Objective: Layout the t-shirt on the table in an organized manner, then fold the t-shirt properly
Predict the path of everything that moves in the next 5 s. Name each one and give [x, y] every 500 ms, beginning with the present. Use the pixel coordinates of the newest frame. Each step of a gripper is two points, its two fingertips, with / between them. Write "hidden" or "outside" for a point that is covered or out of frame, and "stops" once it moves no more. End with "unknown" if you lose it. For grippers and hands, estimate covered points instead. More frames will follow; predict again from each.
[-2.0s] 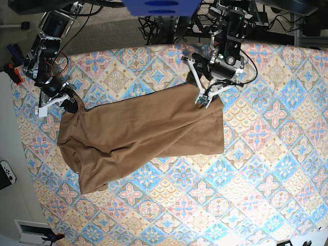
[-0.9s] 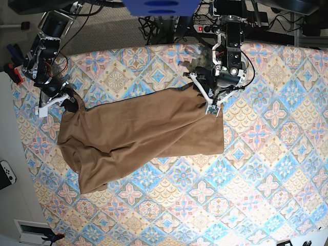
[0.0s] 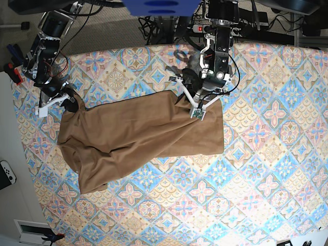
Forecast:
brown t-shirt: [138, 132] [137, 134] [128, 140] [138, 133] stops
robot's left gripper: [186, 102]/[185, 102] [192, 117]/[191, 117] [209, 145]/[208, 145] [214, 135]/[205, 131] [187, 104]/[183, 96] [194, 95]/[190, 88] [189, 98]/[185, 91] [194, 100]/[190, 93] [180, 89]/[177, 82] [199, 101]/[195, 94] [198, 103]/[194, 96]

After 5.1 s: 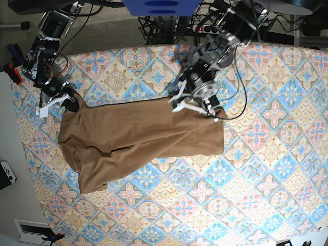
brown t-shirt: [136, 135] [135, 136] [128, 153] [114, 170] [86, 177] [93, 145] [108, 152] [123, 159] [143, 150] [155, 152] [155, 152]
robot's left gripper: [201, 104]/[198, 97] [198, 103]/[197, 102] [198, 117]/[198, 116] [190, 203]/[189, 203] [181, 215]/[180, 215] [166, 153]/[165, 153] [176, 154]/[175, 154] [205, 173]/[204, 173] [225, 159]/[224, 159] [234, 148]/[233, 148] [236, 149]/[229, 147]
robot's right gripper: [81, 99]/[81, 99] [81, 98]/[81, 98] [74, 116]/[72, 116] [39, 169]/[38, 169] outside outside outside [49, 218]/[48, 218] [99, 192]/[98, 191] [156, 187]/[138, 201] [165, 190]/[141, 201]

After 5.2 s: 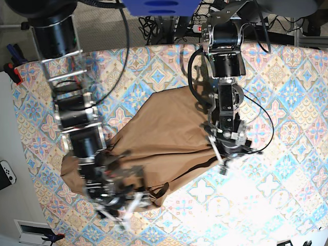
robot's left gripper: [230, 159]/[223, 157] [205, 154]/[198, 149] [191, 144]/[184, 137] [204, 141]/[198, 134] [204, 138]/[198, 131] [204, 135]/[198, 128] [204, 135]/[198, 128] [208, 135]/[202, 128] [208, 132]/[202, 125] [207, 131]/[201, 125] [206, 129]/[200, 122]
robot's right gripper: [146, 198]/[121, 204] [126, 189]/[102, 191] [98, 197]/[77, 198] [66, 162]/[53, 158] [66, 157]/[54, 153] [68, 151]/[57, 146] [67, 157]/[56, 153] [76, 167]/[66, 162] [78, 164]/[68, 160] [75, 157]/[75, 157] [50, 157]/[49, 157]

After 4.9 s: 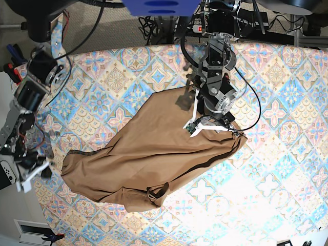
brown t-shirt: [155, 152] [155, 152] [155, 152] [155, 152] [155, 152] [154, 150] [152, 147] [150, 144] stops
robot's left gripper: [206, 129]/[200, 122] [206, 129]/[200, 122] [207, 129]/[201, 122] [207, 129]/[201, 122] [207, 129]/[201, 122] [207, 129]/[201, 122] [207, 127]/[200, 121] [190, 116]/[179, 106] [191, 91]/[182, 79] [189, 99]/[183, 87] [181, 92]/[176, 80]
robot's right gripper: [50, 167]/[50, 167] [59, 160]/[51, 157] [77, 161]/[65, 154] [76, 162]/[65, 155] [85, 165]/[74, 158] [85, 158]/[81, 157] [84, 148]/[83, 148] [63, 152]/[62, 152] [64, 146]/[63, 146] stops

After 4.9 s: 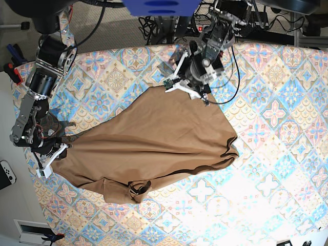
brown t-shirt: [150, 144] [150, 144] [150, 144] [150, 144] [150, 144] [149, 147] [147, 150] stops
robot's left gripper: [181, 92]/[176, 80] [184, 98]/[178, 86] [189, 97]/[184, 84] [201, 97]/[199, 93] [195, 93]/[195, 92] [202, 111]/[201, 110] [208, 133]/[206, 133] [216, 142]/[202, 135] [198, 125]/[186, 115] [194, 128]/[184, 117] [198, 124]/[188, 113]
robot's right gripper: [64, 146]/[63, 146] [64, 146]/[63, 146] [64, 146]/[63, 146] [64, 146]/[63, 146] [64, 146]/[63, 146] [64, 146]/[63, 146] [65, 143]/[64, 143] [66, 139]/[65, 139] stops

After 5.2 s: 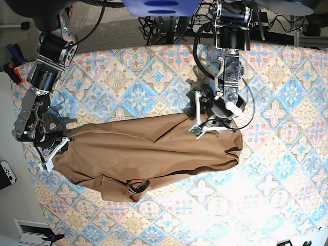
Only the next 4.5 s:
brown t-shirt: [146, 151] [146, 152] [146, 152] [146, 152] [146, 152] [146, 152] [146, 152] [146, 152] [146, 152] [148, 142]
robot's left gripper: [203, 125]/[193, 115] [196, 123]/[195, 122] [199, 126]/[191, 119] [195, 127]/[193, 125] [193, 129]/[192, 128] [192, 130]/[187, 125] [191, 133]/[187, 127] [192, 134]/[188, 128] [191, 136]/[191, 135] [210, 112]/[210, 112]
robot's right gripper: [66, 139]/[65, 139] [66, 139]/[65, 139] [66, 139]/[65, 139] [66, 139]/[65, 139] [65, 139]/[65, 139] [65, 139]/[65, 139] [65, 139]/[65, 139] [66, 139]/[65, 139] [66, 139]/[65, 139] [55, 139]/[54, 139]

